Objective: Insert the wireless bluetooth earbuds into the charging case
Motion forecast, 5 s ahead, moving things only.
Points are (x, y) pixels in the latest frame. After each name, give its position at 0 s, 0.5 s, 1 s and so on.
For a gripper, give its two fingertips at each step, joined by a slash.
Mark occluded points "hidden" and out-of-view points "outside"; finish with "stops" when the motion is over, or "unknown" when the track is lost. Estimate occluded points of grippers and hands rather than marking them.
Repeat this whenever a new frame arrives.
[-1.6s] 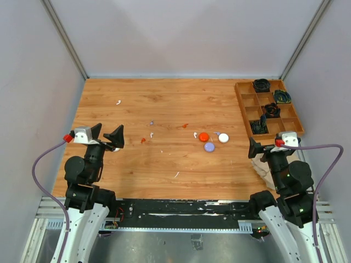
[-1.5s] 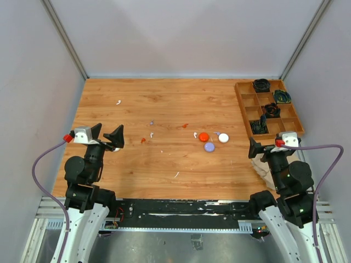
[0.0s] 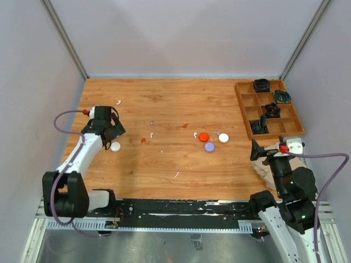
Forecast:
robot's left gripper: (103, 142)/(119, 131) (108, 151)/(120, 139) (110, 151)/(119, 138) (110, 152)/(118, 140) (112, 151)/(118, 143) (120, 136)/(130, 132) (139, 124)/(149, 126) (162, 122)/(170, 131) (178, 128)/(182, 140) (187, 134)/(189, 146) (188, 134)/(190, 146)
robot's right gripper: (253, 138)/(279, 135) (253, 138)/(279, 135) (252, 138)/(277, 135) (250, 139)/(275, 135) (250, 139)/(275, 135) (246, 138)/(270, 134) (231, 138)/(252, 130) (211, 138)/(225, 128) (200, 134)/(210, 128) (188, 138)/(194, 133) (187, 138)/(190, 135)

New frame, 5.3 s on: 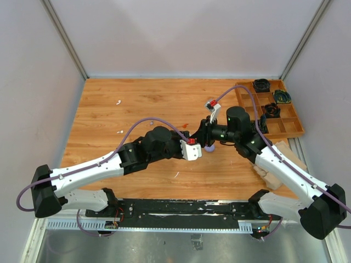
white round charging case: hidden (190, 136) (192, 132) (192, 131) (191, 129) (190, 129) (188, 129) (186, 130) (185, 132) (186, 137) (186, 140)
robot's left gripper: (189, 133)/(191, 146) (188, 129)/(192, 147) (180, 127)/(191, 146) (174, 127)/(185, 140) (177, 123)/(183, 131) (183, 126)/(186, 131) (184, 127)/(186, 130) (183, 129)/(184, 131) (179, 129)/(181, 131) (182, 131)/(183, 135) (182, 137)/(183, 141)
robot's right gripper: (186, 141)/(189, 139) (188, 139)/(190, 137) (192, 134)/(194, 132) (194, 132)/(196, 130) (192, 130)/(193, 127) (191, 129)/(191, 127) (190, 130)/(190, 128) (189, 133)/(189, 130) (188, 144)/(189, 132) (191, 149)/(192, 135) (189, 147)/(189, 139)

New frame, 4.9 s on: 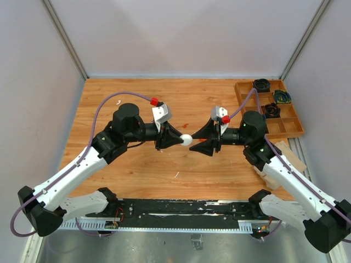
robot's left gripper: (182, 136)/(183, 140) (182, 139)/(183, 143) (181, 140)/(182, 144) (182, 140)/(182, 145) (182, 140)/(182, 144) (182, 137)/(182, 142) (181, 138)/(182, 142) (181, 139)/(182, 143) (180, 132)/(184, 150) (179, 131)/(185, 148) (179, 129)/(185, 146)
robot's right gripper: (189, 148)/(190, 138) (187, 147)/(187, 141) (186, 148)/(186, 143) stops

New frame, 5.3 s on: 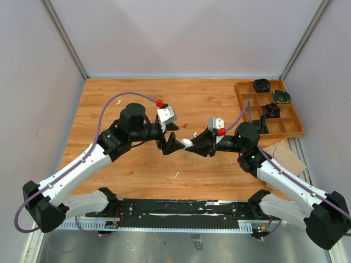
robot's left gripper: (178, 128)/(185, 145) (176, 126)/(183, 142) (174, 124)/(182, 141) (176, 125)/(182, 143) (179, 129)/(185, 146) (176, 127)/(184, 143) (174, 124)/(183, 140) (171, 120)/(181, 135) (145, 109)/(162, 115) (124, 120)/(141, 117) (116, 127)/(131, 123)

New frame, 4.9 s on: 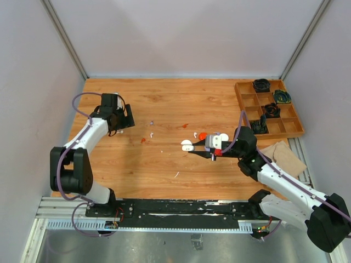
white round charging case: (187, 146) (186, 145) (186, 145) (186, 146) (186, 146) (186, 145) (186, 145) (186, 145) (187, 141) (187, 134) (186, 128)
white earbud: (120, 132) (120, 132) (120, 132) (120, 132) (120, 132) (121, 132) (121, 132) (122, 133) (131, 130) (148, 123) (163, 124)
robot's left gripper: (117, 128)/(133, 124) (117, 125)/(132, 122) (119, 130)/(133, 126) (119, 134)/(132, 131) (117, 131)/(127, 128) (118, 132)/(125, 131) (118, 132)/(124, 131) (120, 132)/(123, 131) (127, 125)/(130, 124) (144, 118)/(147, 118) (159, 117)/(162, 117)
robot's right gripper: (188, 151)/(188, 146) (187, 151)/(187, 146) (187, 151)/(187, 146) (187, 151)/(187, 146) (187, 151)/(187, 146) (187, 151)/(187, 146) (187, 151)/(187, 146) (187, 151)/(187, 146) (187, 146)/(188, 141) (187, 140)/(188, 135) (185, 133)/(187, 129)

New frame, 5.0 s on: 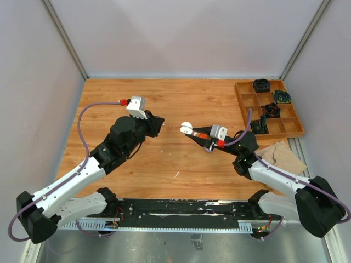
white round charging case: (186, 128) (187, 127) (187, 127) (187, 126) (188, 126) (188, 127) (189, 127) (189, 128) (190, 131) (192, 133) (192, 134)
white earbud: (163, 124) (175, 127) hidden hidden hidden hidden hidden (188, 130) (189, 133) stops
robot's left gripper: (160, 117)/(163, 118) (173, 120)/(176, 121) (180, 120)/(183, 121) (181, 121)/(184, 122) (182, 121)/(185, 122) (182, 122)/(186, 123) (182, 122)/(188, 125) (172, 120)/(186, 124) (145, 108)/(162, 108) (127, 105)/(142, 103) (119, 99)/(130, 98)
robot's right gripper: (185, 133)/(187, 129) (186, 132)/(188, 127) (186, 131)/(188, 127) (186, 131)/(188, 127) (186, 131)/(188, 127) (186, 131)/(188, 127) (186, 131)/(188, 127) (187, 133)/(189, 128) (189, 136)/(191, 132) (191, 138)/(193, 134) (191, 139)/(193, 134)

